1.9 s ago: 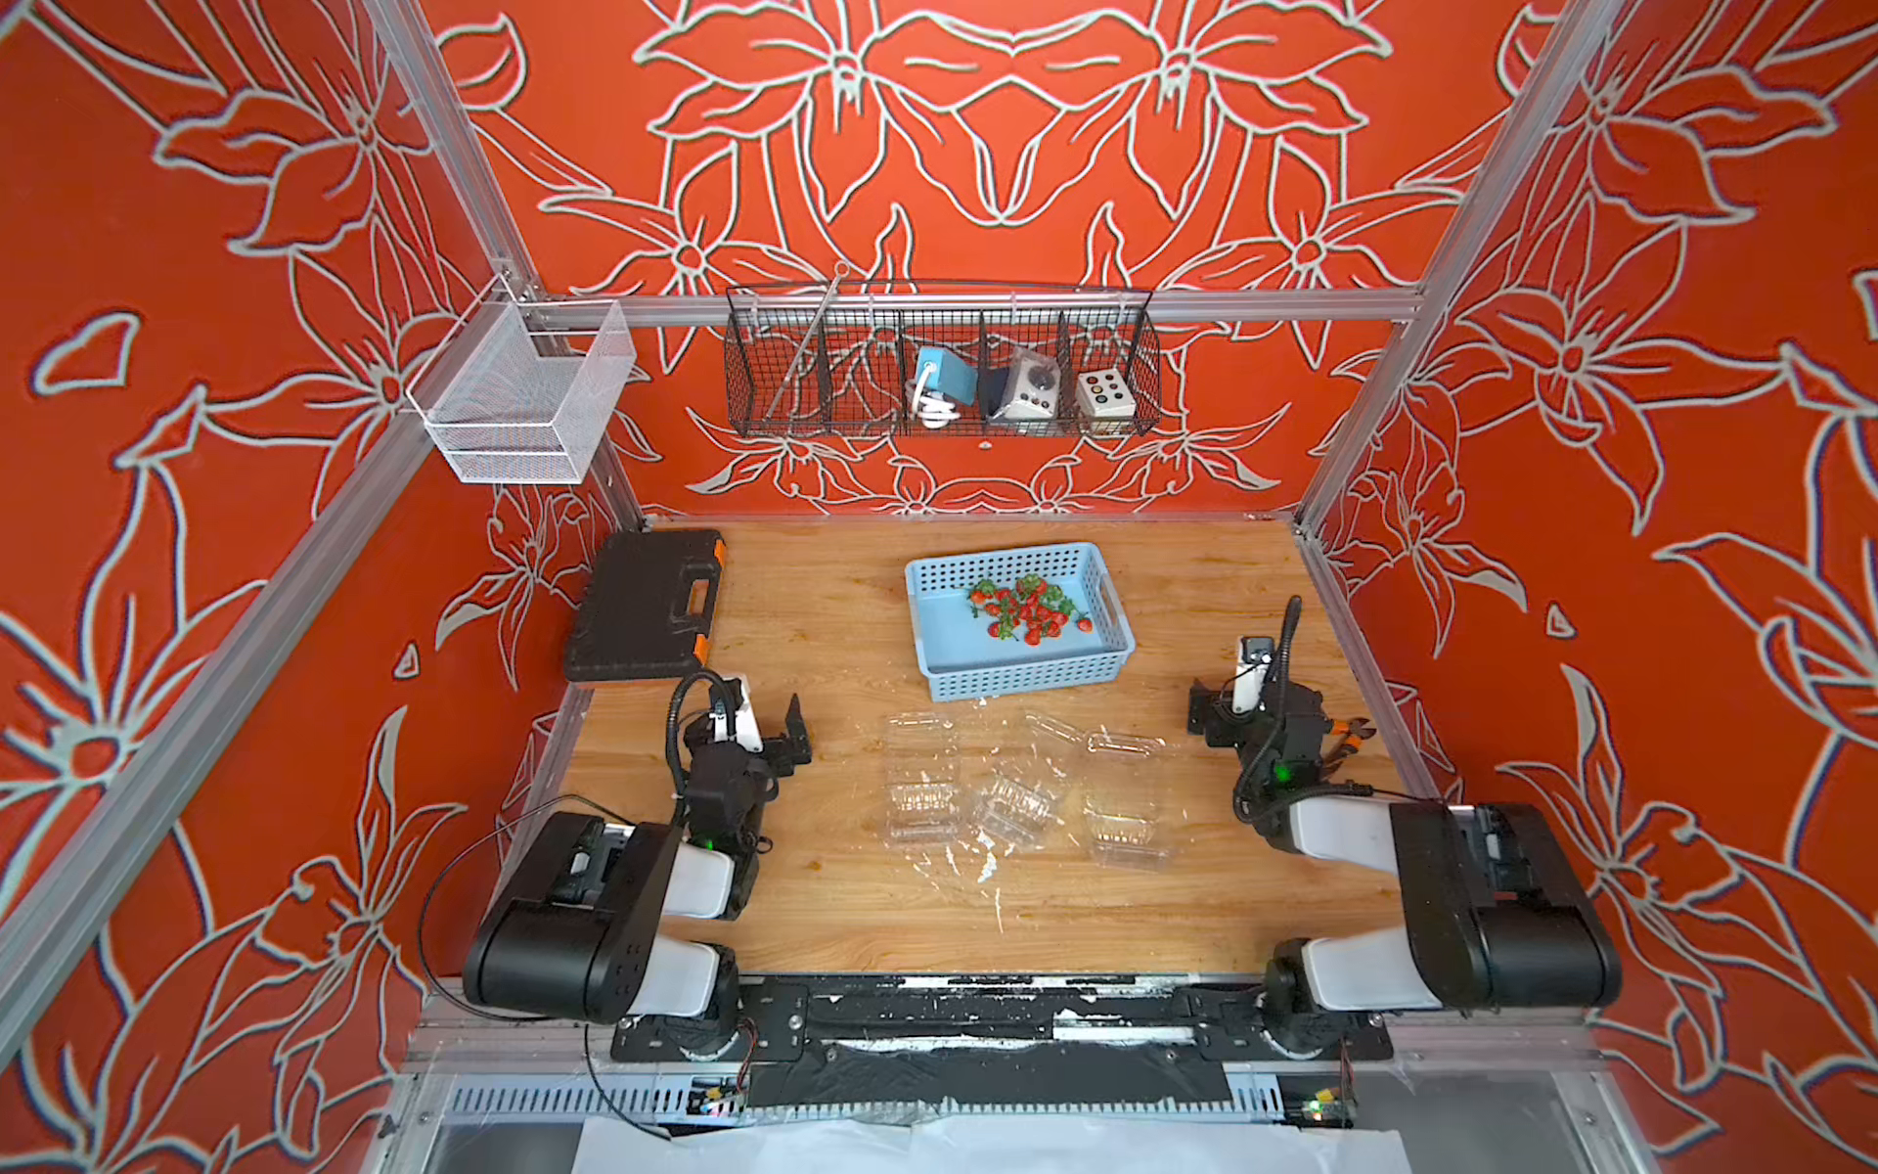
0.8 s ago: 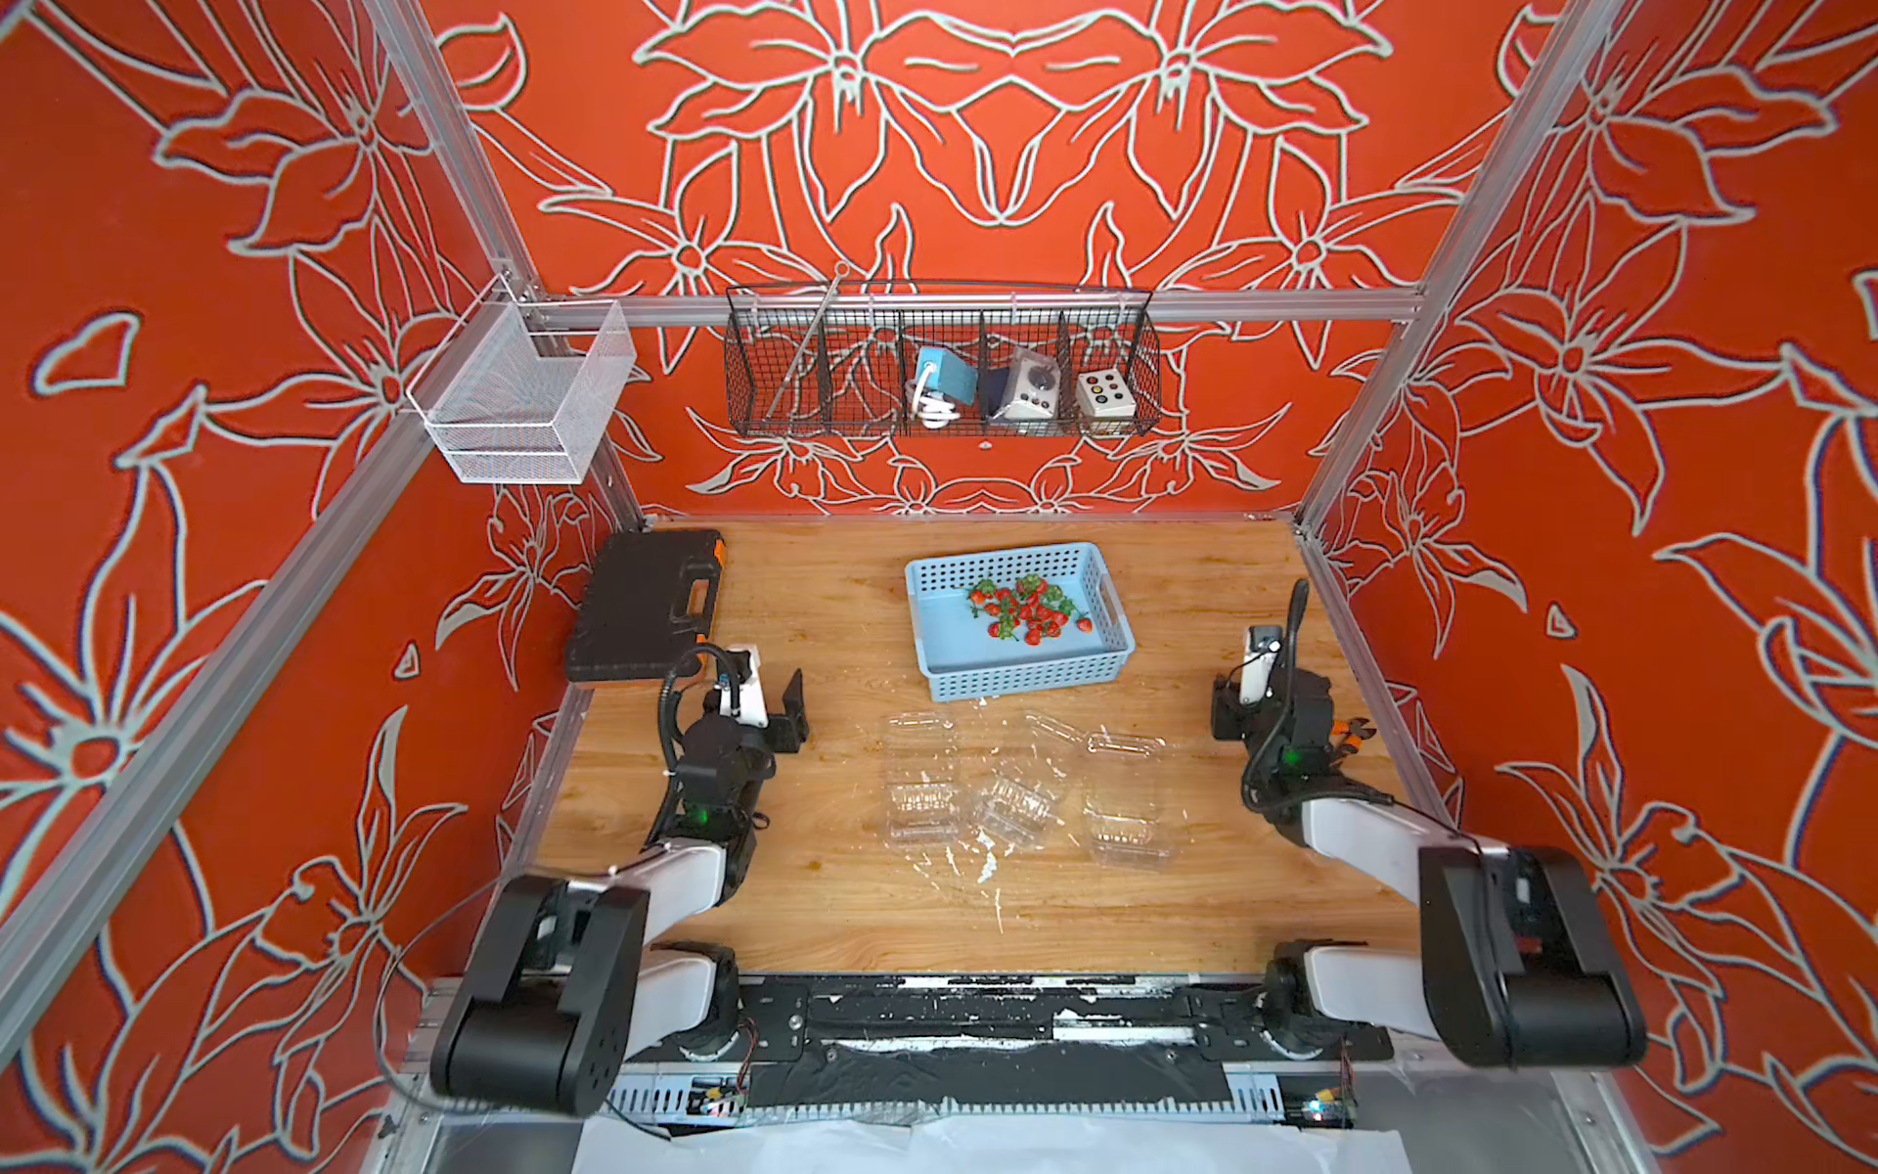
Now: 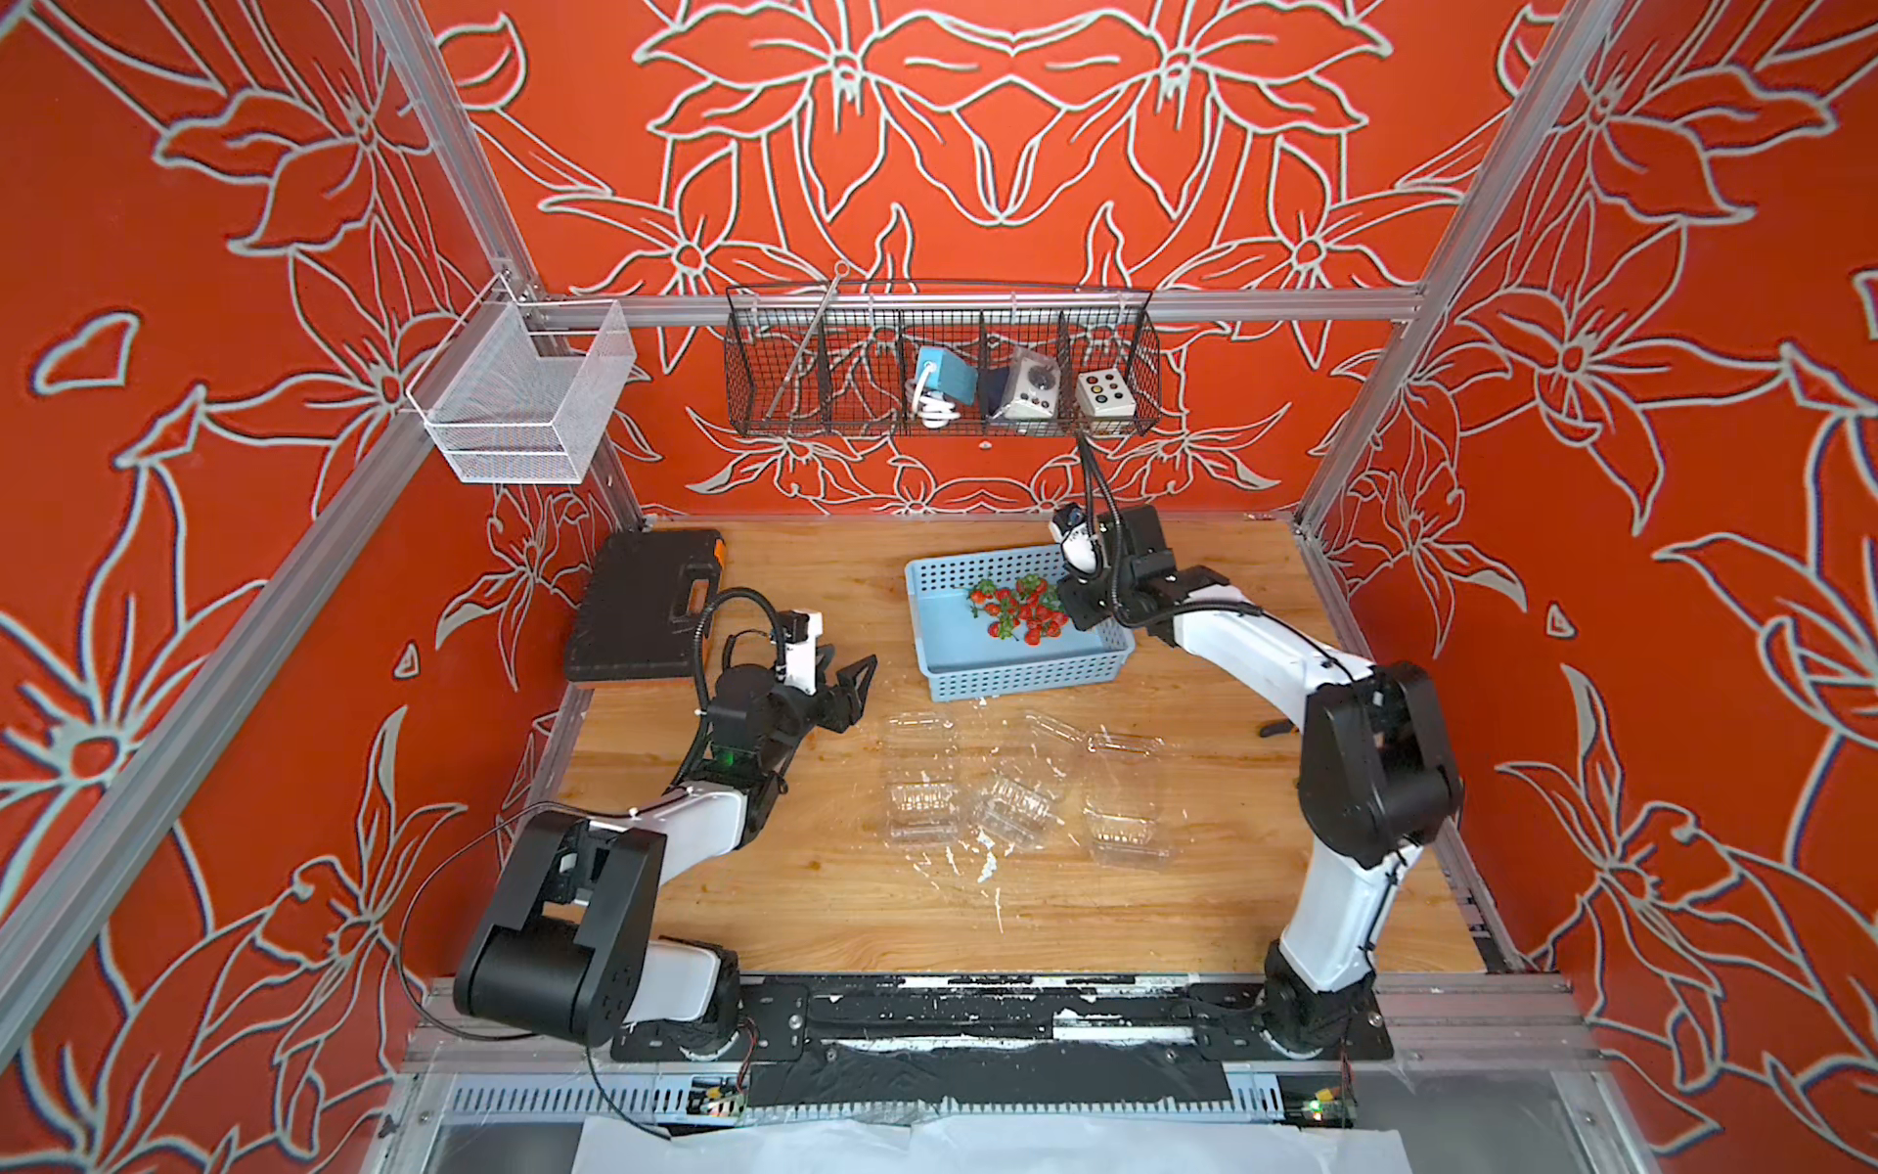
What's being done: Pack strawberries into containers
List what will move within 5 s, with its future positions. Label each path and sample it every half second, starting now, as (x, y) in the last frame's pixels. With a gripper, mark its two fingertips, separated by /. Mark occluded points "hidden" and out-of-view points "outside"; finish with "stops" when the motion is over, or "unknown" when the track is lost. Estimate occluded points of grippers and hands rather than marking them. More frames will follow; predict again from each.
red strawberry: (992, 599) (992, 599) (992, 599) (988, 597) (986, 596) (990, 600) hidden hidden hidden hidden (1116, 834)
right gripper: (1053, 602)/(1077, 593) (1004, 587)/(1027, 581) (980, 593)/(1001, 581) (978, 593)/(996, 583) (979, 595)/(993, 586) (985, 602)/(996, 594) (1014, 619)/(1026, 610) (1096, 716)/(1108, 707) (1127, 803)/(1139, 794) (1125, 820)/(1140, 808) (1111, 774)/(1129, 761)

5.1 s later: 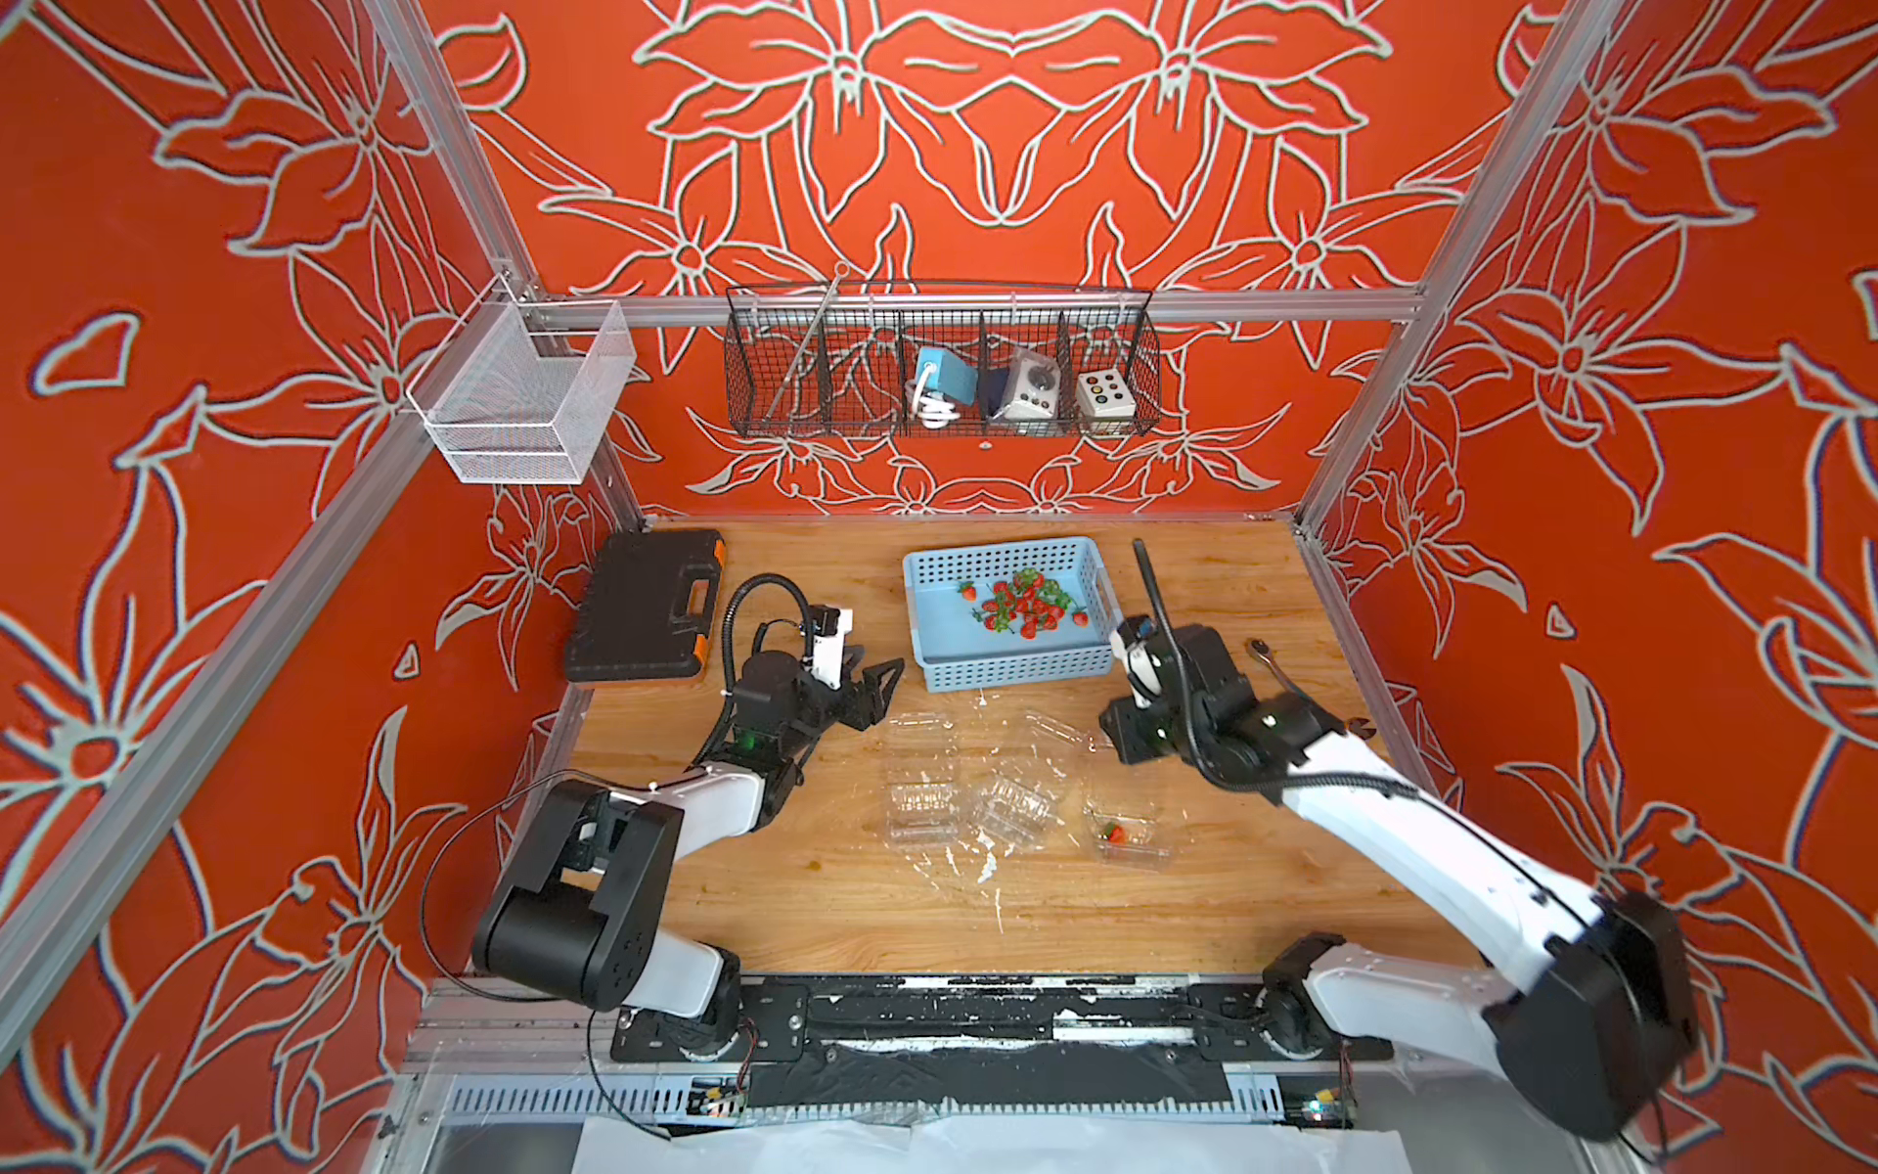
right gripper: (1103, 737)/(1121, 725) (1051, 609)/(1069, 600) (1052, 603)/(1073, 596) (1051, 610)/(1071, 601) (1053, 610)/(1071, 604) (1053, 610)/(1068, 605) (1058, 603)/(1073, 597) (1087, 652)/(1101, 646) (1129, 742)/(1142, 737) (1127, 772)/(1143, 769) (1125, 803)/(1144, 802)

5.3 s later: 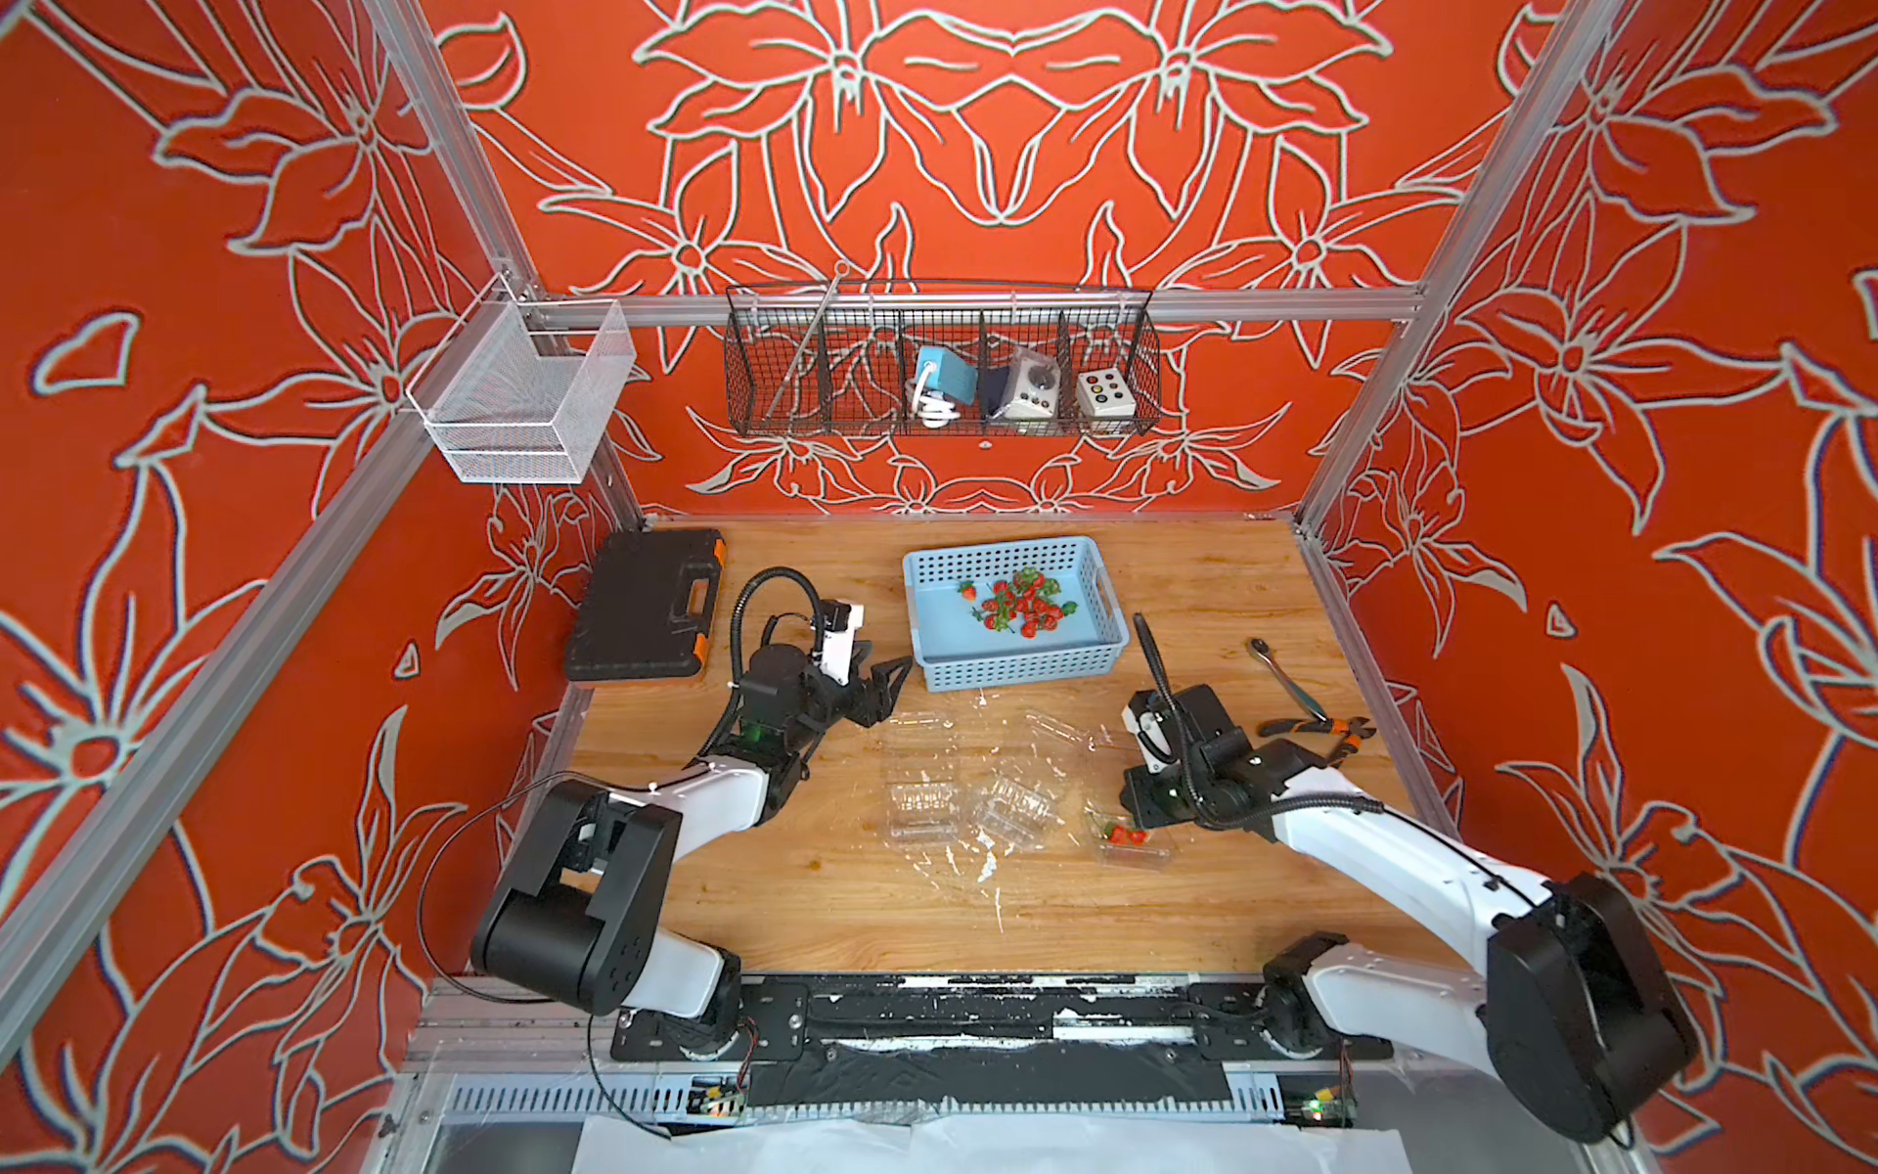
right gripper: (1124, 819)/(1144, 819) (1093, 710)/(1114, 710) (1032, 620)/(1052, 618) (1014, 602)/(1035, 599) (1009, 599)/(1030, 596) (1012, 600)/(1029, 597) (1015, 601)/(1028, 598) (1021, 590)/(1039, 587) (1030, 605)/(1048, 602) (1036, 619)/(1053, 616) (1042, 622)/(1056, 619)

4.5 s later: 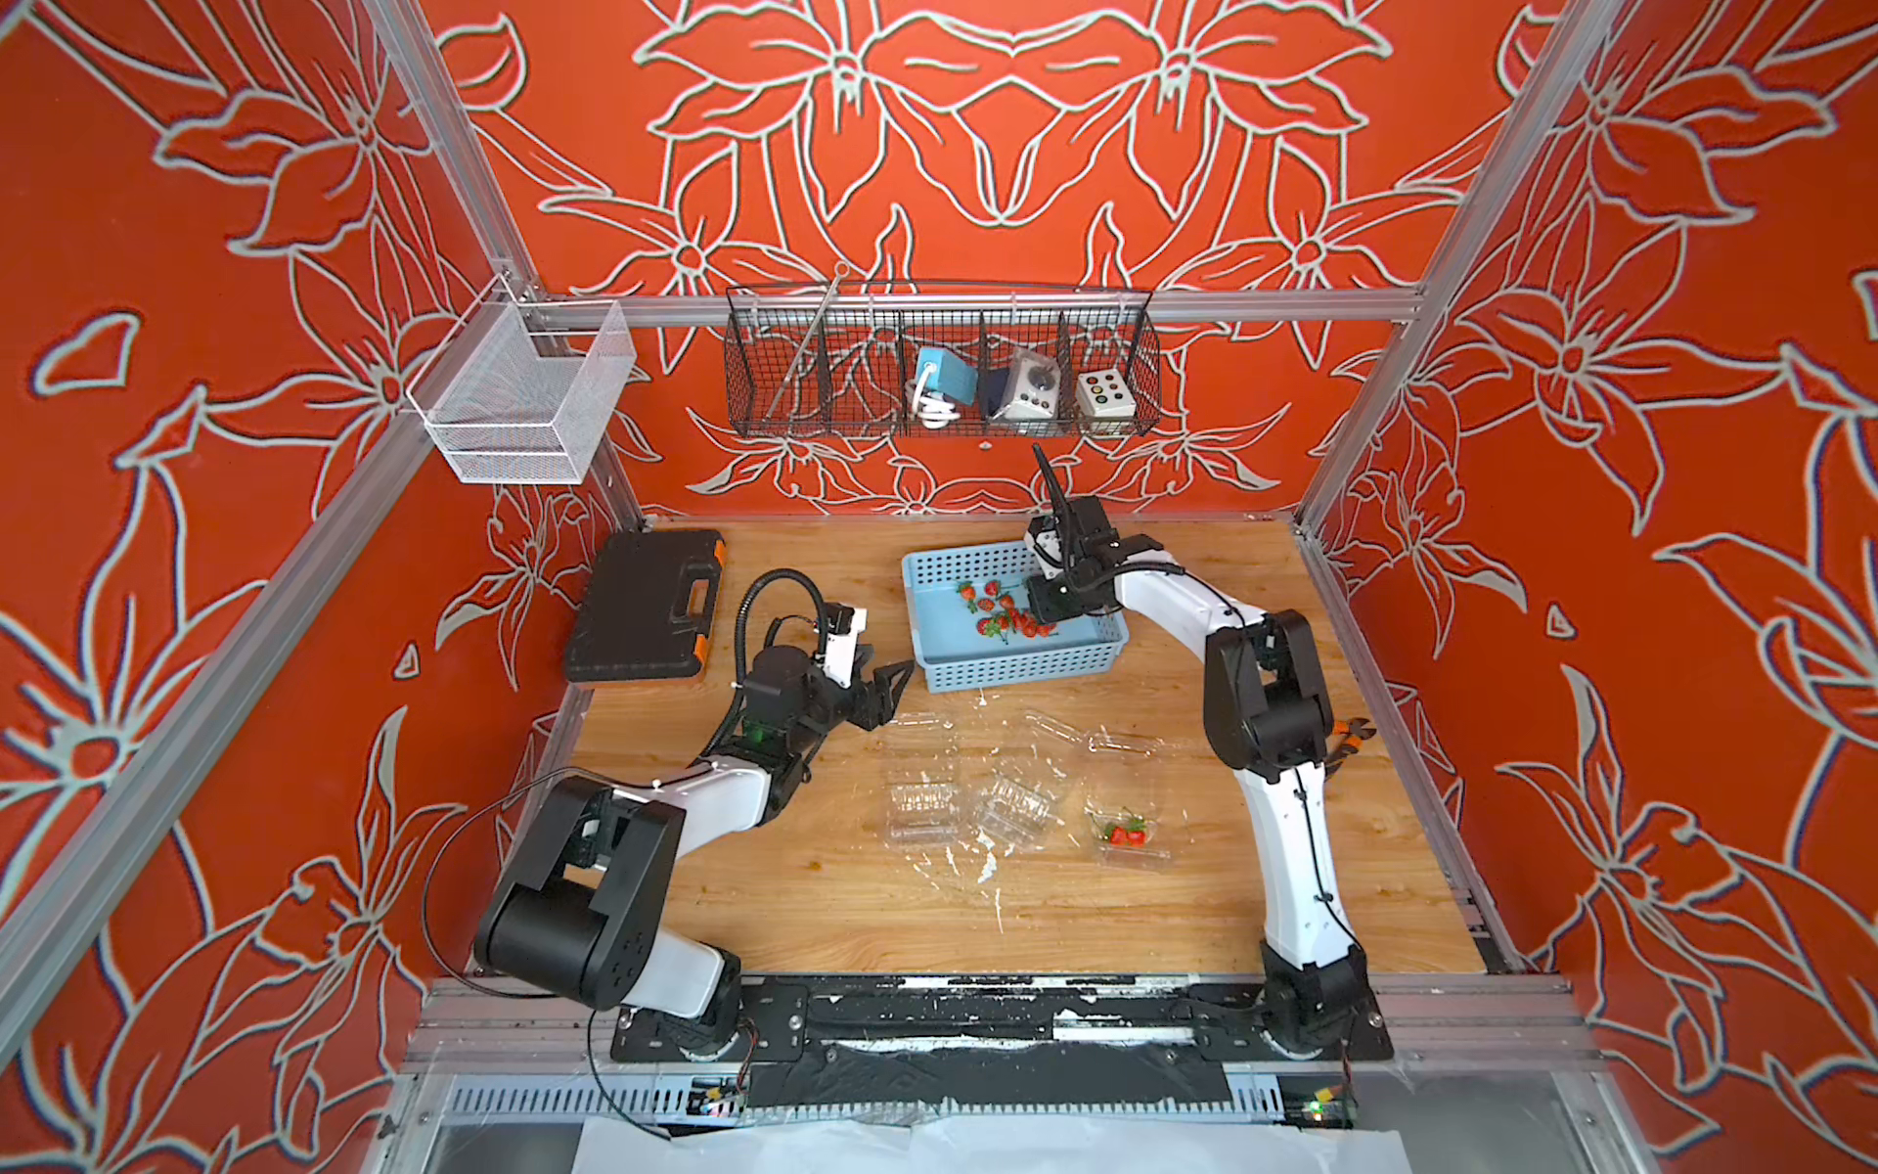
red strawberry: (1048, 622) (1048, 625) (1070, 640) (1098, 701) (1100, 759) (1103, 816) stops
right gripper: (1036, 619)/(1053, 616) (1042, 622)/(1056, 619) (1066, 639)/(1078, 634) (1094, 701)/(1106, 696) (1094, 752)/(1109, 750) (1094, 803)/(1112, 805) (1093, 749)/(1110, 752) (1074, 655)/(1092, 656) (1050, 612)/(1069, 611) stops

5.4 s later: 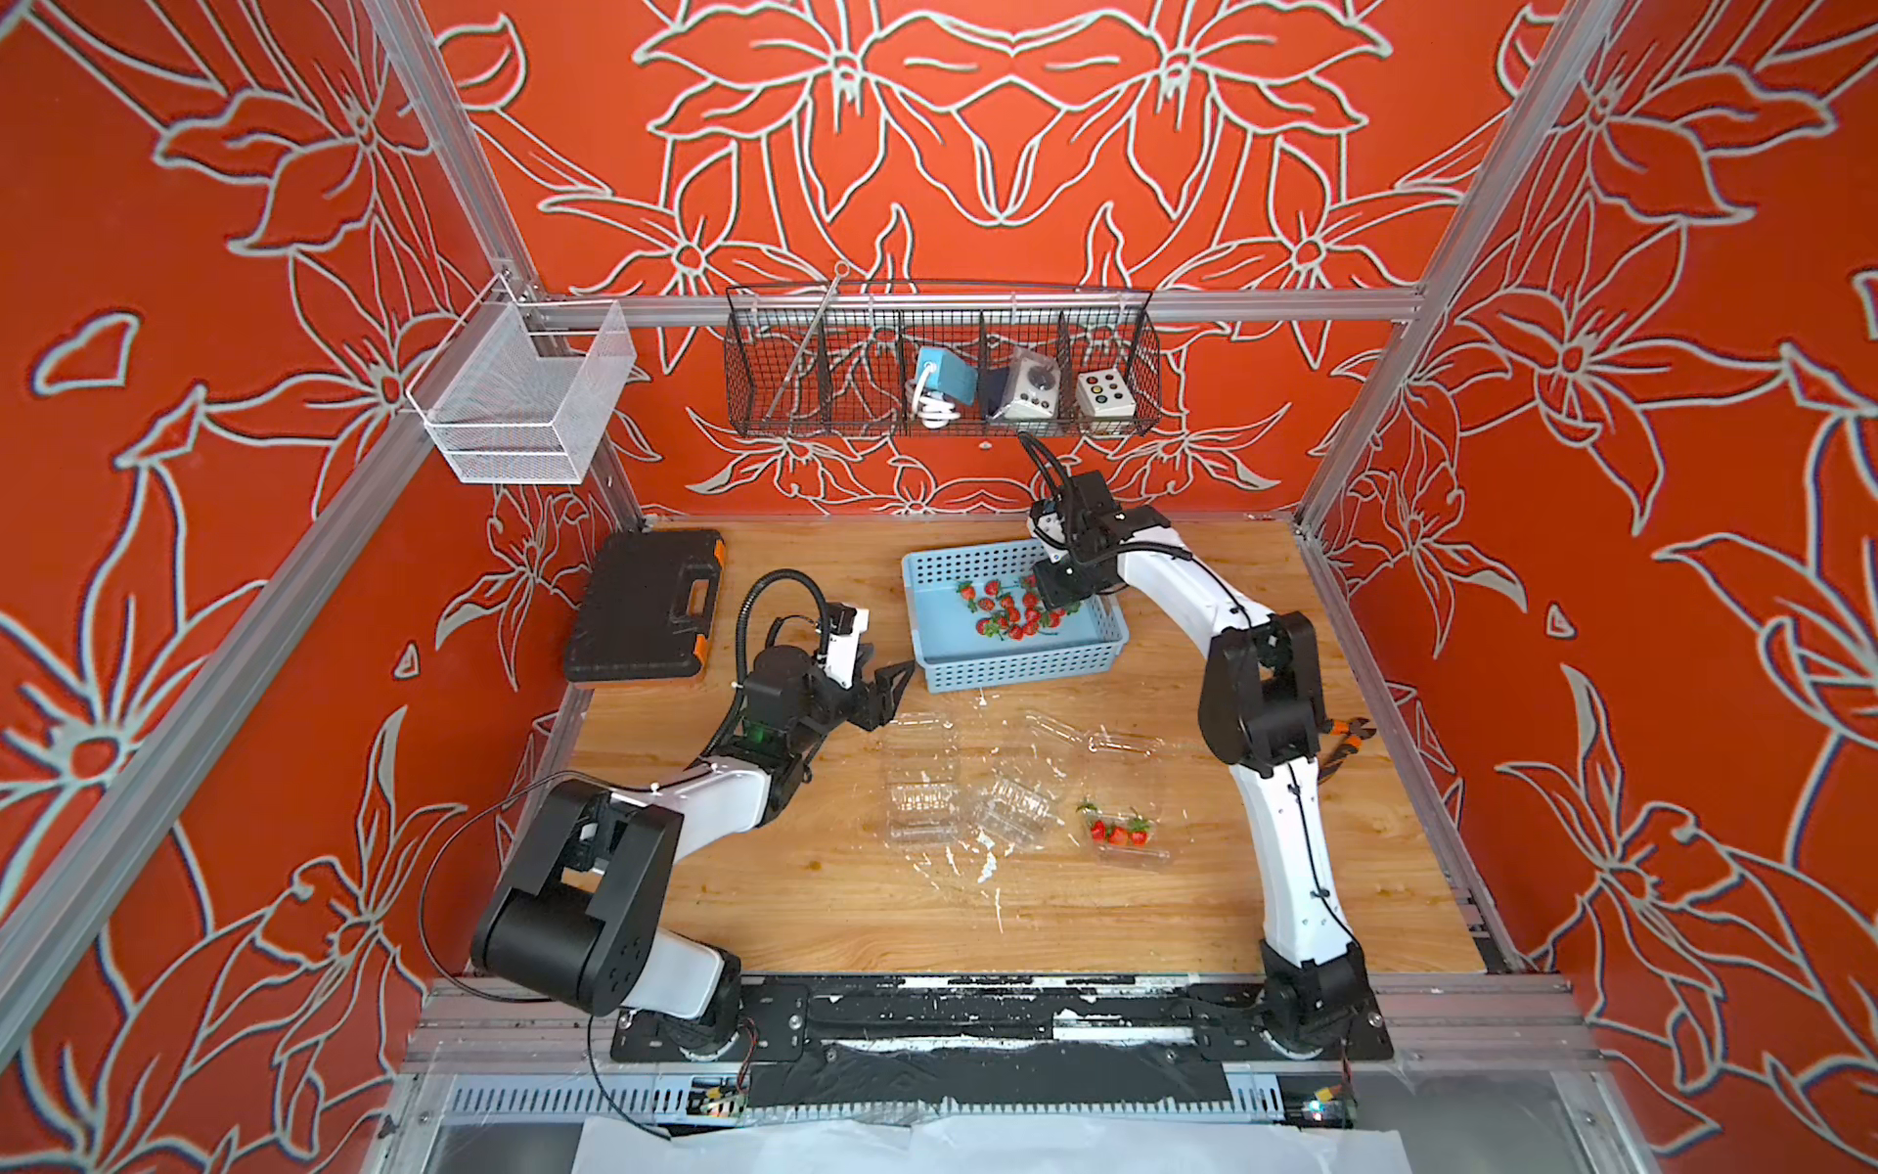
red strawberry: (1048, 613) (1048, 613) (1048, 614) (1048, 616) hidden hidden hidden hidden hidden (1130, 819) (1130, 819)
right gripper: (1045, 608)/(1062, 602) (1043, 613)/(1060, 607) (1042, 617)/(1058, 612) (1043, 619)/(1057, 613) (1047, 611)/(1062, 605) (1067, 618)/(1081, 612) (1100, 701)/(1112, 696) (1119, 793)/(1132, 787) (1119, 825)/(1137, 820) (1109, 774)/(1128, 769) (1077, 669)/(1094, 663)

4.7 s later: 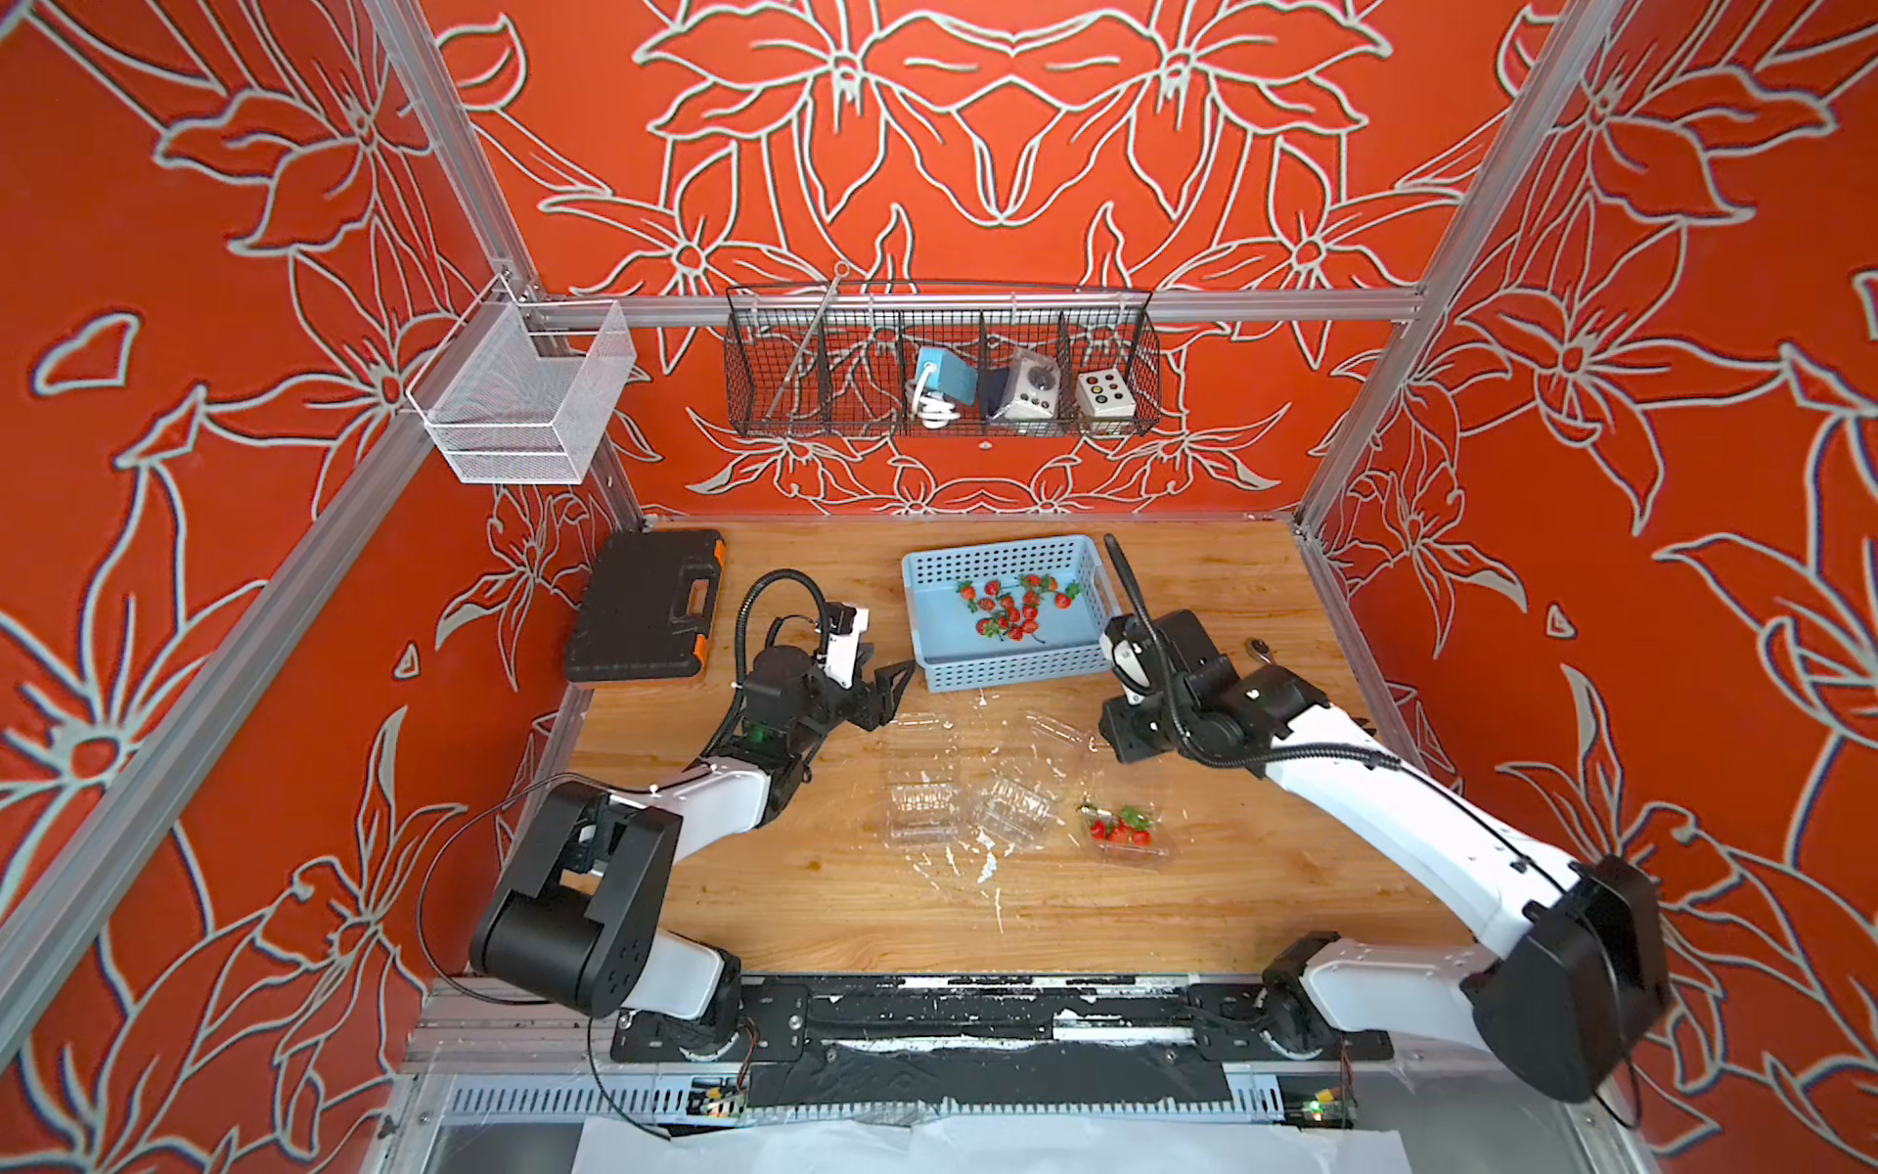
right gripper: (1103, 740)/(1121, 734) (1059, 622)/(1077, 616) (1055, 618)/(1072, 612) (1051, 613)/(1068, 608) (1051, 612)/(1066, 608) (1052, 608)/(1067, 605) (1067, 607)/(1080, 602) (1083, 650)/(1092, 642) (1076, 686)/(1085, 677) (1081, 713)/(1088, 703) (1074, 666)/(1083, 655)

